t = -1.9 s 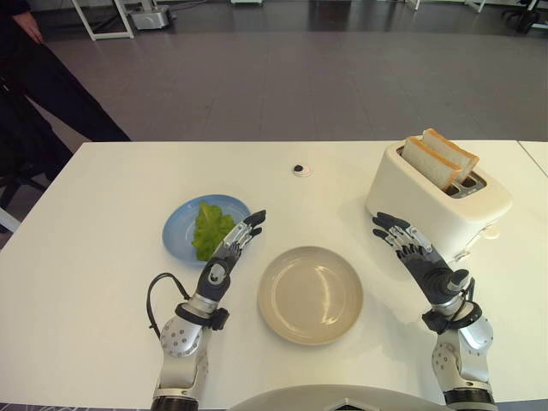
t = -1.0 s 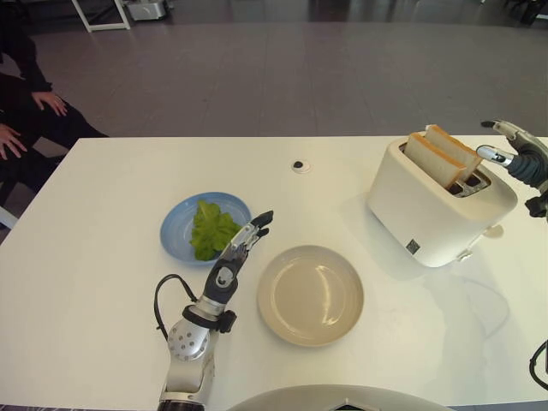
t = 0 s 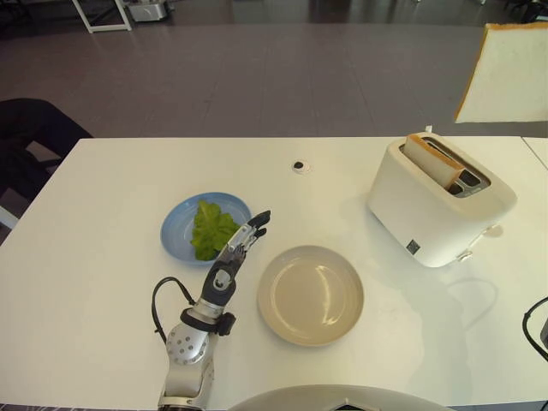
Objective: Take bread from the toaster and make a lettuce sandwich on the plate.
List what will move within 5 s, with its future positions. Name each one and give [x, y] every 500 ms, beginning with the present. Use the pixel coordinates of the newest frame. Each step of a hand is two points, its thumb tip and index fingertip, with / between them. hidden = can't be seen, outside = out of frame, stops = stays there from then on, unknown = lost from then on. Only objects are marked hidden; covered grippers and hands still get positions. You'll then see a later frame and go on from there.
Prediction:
white bread slice: [510, 74] [445, 148] [379, 222] [313, 295] stops
green lettuce leaf: [212, 230] [213, 230] [214, 230] [215, 229] [212, 227] [211, 230] [206, 227] [257, 258] [308, 288] [319, 295] [319, 295]
left robot hand: [223, 274]/[270, 212] [216, 263]/[244, 212] [210, 253]/[219, 211] [204, 242]/[193, 211] [202, 239]/[201, 220] [198, 241]/[201, 224] [192, 229]/[193, 212] [246, 265]/[249, 232] [299, 301]/[304, 252] [310, 294]/[319, 238] [300, 282]/[312, 228]
right robot hand: outside outside outside [371, 208]/[323, 202] [376, 205]/[324, 198] [382, 200]/[328, 190] [386, 197]/[332, 187] [404, 190]/[349, 178] [421, 183]/[366, 170] [431, 175]/[401, 127] [438, 177]/[437, 145]
human hand on the right: outside outside outside [12, 105]/[27, 113] [15, 102]/[27, 109] [36, 98]/[40, 100] outside outside outside outside outside

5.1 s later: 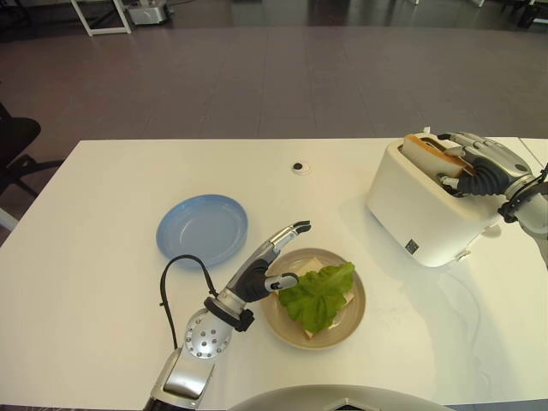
white bread slice: [313, 295] [313, 295] [313, 295] [313, 298] [315, 298] [317, 298] [319, 298] [319, 298] [312, 271] [312, 240] [314, 208]
white bread slice: [432, 166] [394, 200] [356, 234] [313, 291] [315, 290] [317, 289] [319, 288] [318, 287] [310, 261] [311, 229] [314, 197]
green lettuce leaf: [319, 295] [319, 295] [319, 295] [319, 299] [321, 298] [323, 298] [325, 297] [325, 297] [317, 272] [317, 241] [319, 209]
beige plate: [313, 299] [313, 299] [313, 299] [313, 301] [316, 300] [318, 299] [320, 298] [319, 299] [311, 272] [311, 240] [313, 208]
left robot hand: [297, 280]/[310, 227] [287, 278]/[301, 215] [277, 276]/[293, 204] [314, 313]/[325, 229] [314, 332]/[327, 254] [313, 350]/[329, 278] [313, 369]/[331, 302] [268, 390]/[278, 369] [279, 343]/[287, 328] [283, 312]/[285, 278] [283, 289]/[276, 232]
right robot hand: [439, 177]/[444, 152] [405, 199]/[399, 178] [371, 221]/[355, 203] [325, 271]/[337, 252] [346, 267]/[330, 243] [367, 264]/[324, 235] [388, 261]/[318, 227] [410, 371]/[383, 350] [360, 341]/[350, 324] [360, 307]/[342, 276] [376, 280]/[347, 232]

